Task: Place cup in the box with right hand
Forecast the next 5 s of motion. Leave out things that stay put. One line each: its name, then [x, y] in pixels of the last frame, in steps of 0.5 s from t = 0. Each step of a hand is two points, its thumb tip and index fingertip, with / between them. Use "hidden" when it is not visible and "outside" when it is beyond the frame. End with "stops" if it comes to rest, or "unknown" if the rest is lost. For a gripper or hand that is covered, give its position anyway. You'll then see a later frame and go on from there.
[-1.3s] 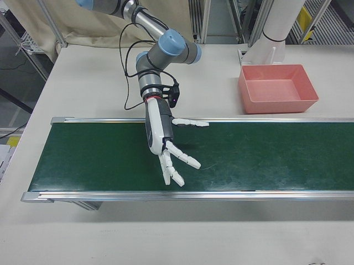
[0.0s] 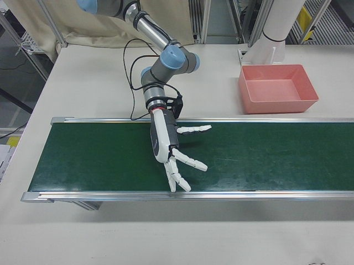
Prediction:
blue plastic cup: hidden hidden hidden hidden hidden hidden [326, 145] [302, 144] [273, 144] [241, 144] [212, 144]

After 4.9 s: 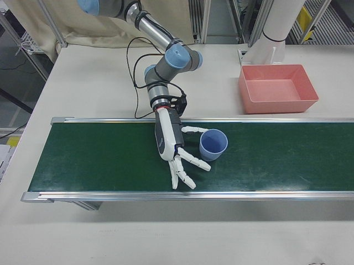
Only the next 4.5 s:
blue plastic cup: [213, 145] [202, 143] [198, 136] [248, 86] [285, 50] [282, 59] [279, 75] [278, 86] [280, 90] [282, 94]
white five-fingered robot hand: [213, 131]/[210, 169] [205, 131]/[206, 165] [203, 126]/[210, 154] [248, 76]/[265, 101] [282, 41]/[305, 61] [281, 52]/[299, 66] [281, 50]/[302, 71] [275, 51]/[296, 78] [257, 59]/[274, 90] [240, 68]/[252, 102]

